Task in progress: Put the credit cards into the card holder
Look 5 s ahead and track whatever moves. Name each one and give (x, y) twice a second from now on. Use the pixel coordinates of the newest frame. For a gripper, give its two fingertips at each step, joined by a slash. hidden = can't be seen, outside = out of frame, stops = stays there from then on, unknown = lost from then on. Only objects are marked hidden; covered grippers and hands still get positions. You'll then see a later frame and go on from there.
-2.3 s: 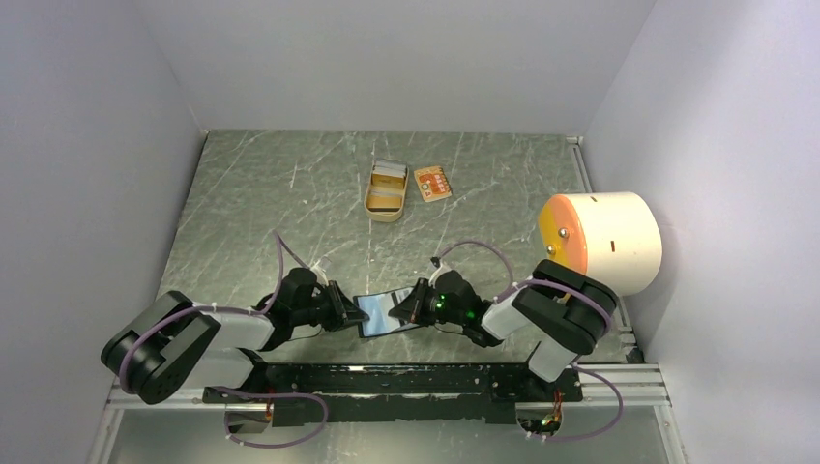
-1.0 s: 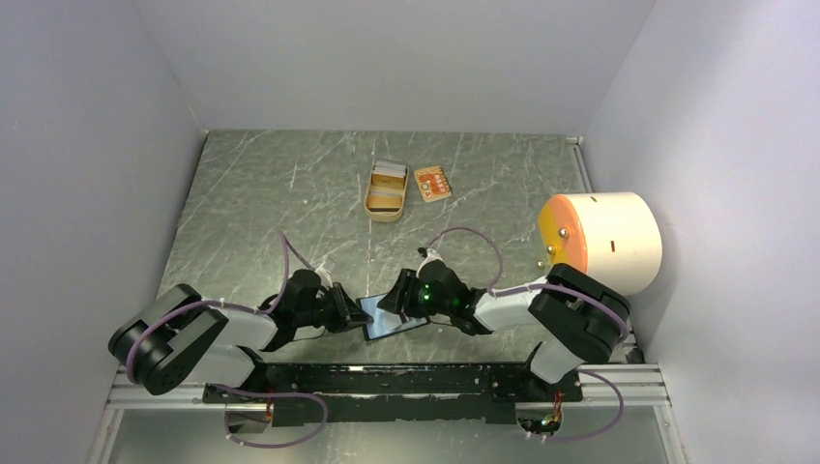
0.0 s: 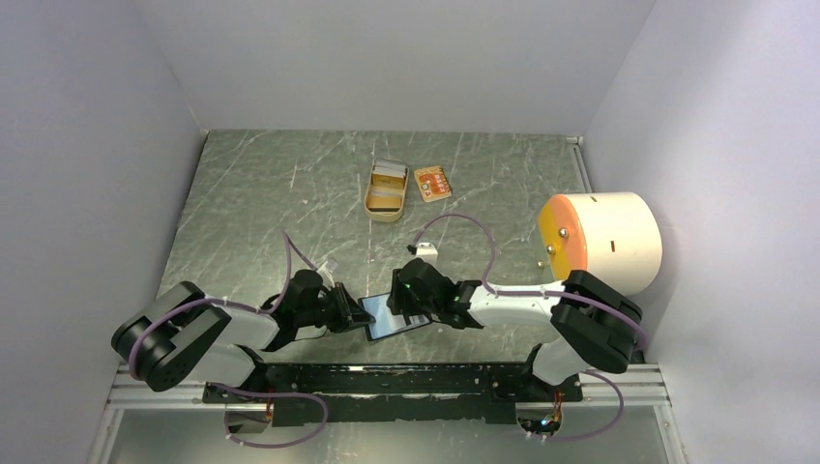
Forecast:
robot's left gripper: (374, 320)/(375, 320) (373, 321)/(375, 320) (374, 322)/(376, 320) (374, 322)/(378, 319) (378, 318)/(380, 317) (379, 320)/(383, 318) (379, 314)/(384, 312) stops
robot's right gripper: (390, 302)/(407, 300) (392, 303)/(407, 302) (389, 313)/(397, 312) (382, 316)/(390, 314) (381, 320)/(391, 318) (389, 316)/(403, 315) (395, 310)/(401, 310) stops

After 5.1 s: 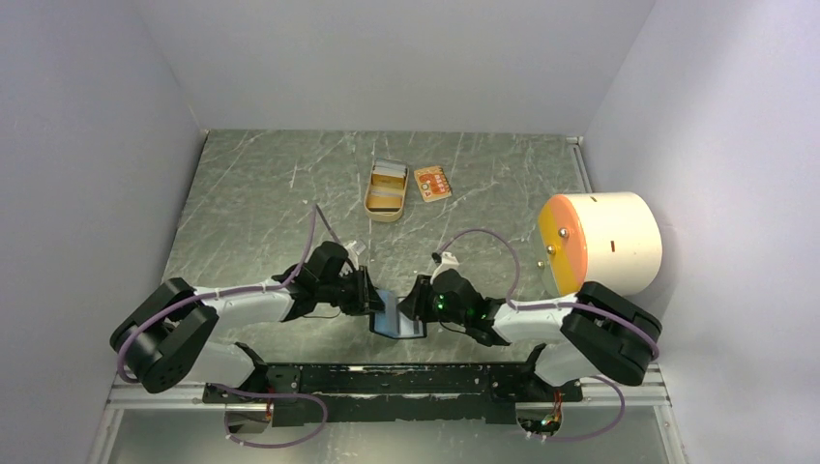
robot's right gripper: (399, 306)/(408, 306) (415, 301)/(424, 301) (420, 292)/(433, 293) (414, 301)/(428, 301) (416, 299)/(424, 299) (398, 308)/(402, 308) (394, 306)/(399, 305) (398, 251)/(413, 248) (406, 198)/(423, 199) (399, 200)/(410, 202) (401, 204)/(405, 205)

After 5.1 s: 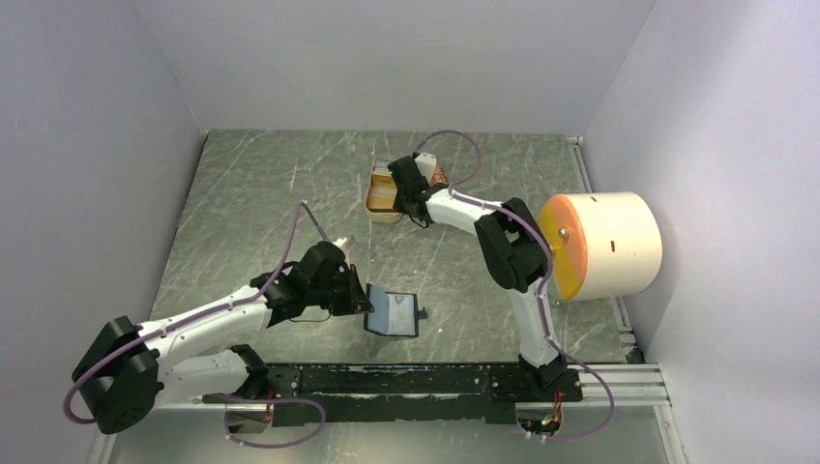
beige oval tray: (386, 191) (391, 211) (395, 238) stops
robot's right gripper: (401, 206)/(404, 207) (408, 228)/(410, 229) (411, 256)/(417, 258) (414, 250)/(431, 251) (401, 244)/(414, 229) (398, 251)/(406, 229) (397, 255)/(402, 232) (402, 240)/(407, 223) (401, 236)/(406, 221) (403, 226)/(408, 215) (402, 218)/(405, 212)

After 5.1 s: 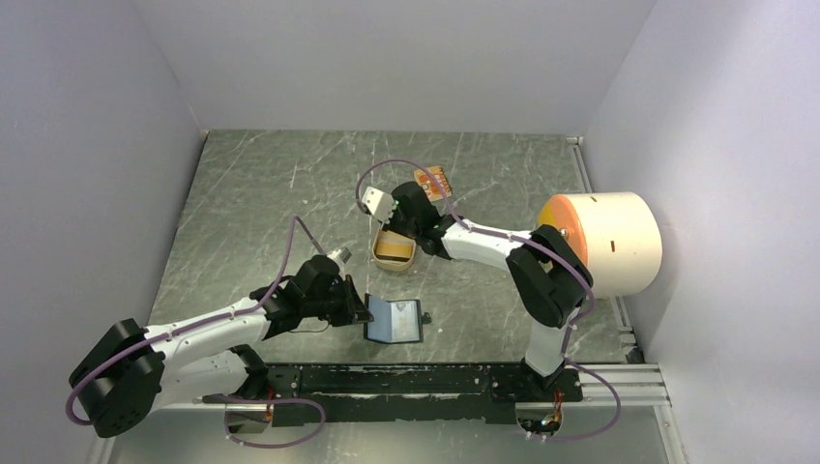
gold credit card: (396, 244) (396, 236) (400, 223) (399, 228) (397, 246) (394, 264) (394, 282) (395, 300) (392, 306) stops
robot's right gripper: (403, 218)/(404, 215) (403, 216)/(403, 215) (404, 211)/(404, 211) (403, 216)/(403, 216) (404, 230)/(404, 230) (399, 271)/(399, 271) (407, 289)/(407, 289) (402, 307)/(402, 307) (398, 308)/(399, 308) (394, 310)/(394, 311) (393, 313)/(393, 313)

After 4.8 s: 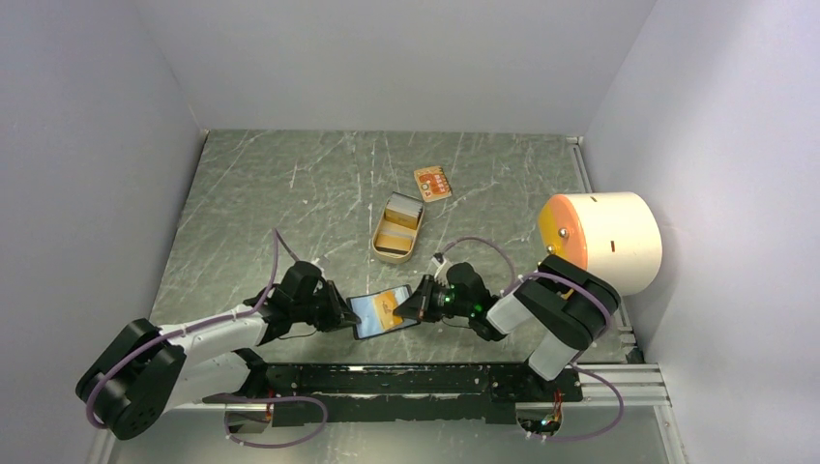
robot's right gripper: (394, 312)/(395, 312) (391, 312)/(391, 312) (388, 314)/(391, 315) (394, 305)/(400, 306) (390, 307)/(397, 308) (380, 314)/(387, 315) (376, 307)/(387, 308) (368, 306)/(376, 306) (385, 296)/(391, 296) (396, 297)/(402, 296) (396, 299)/(401, 299)

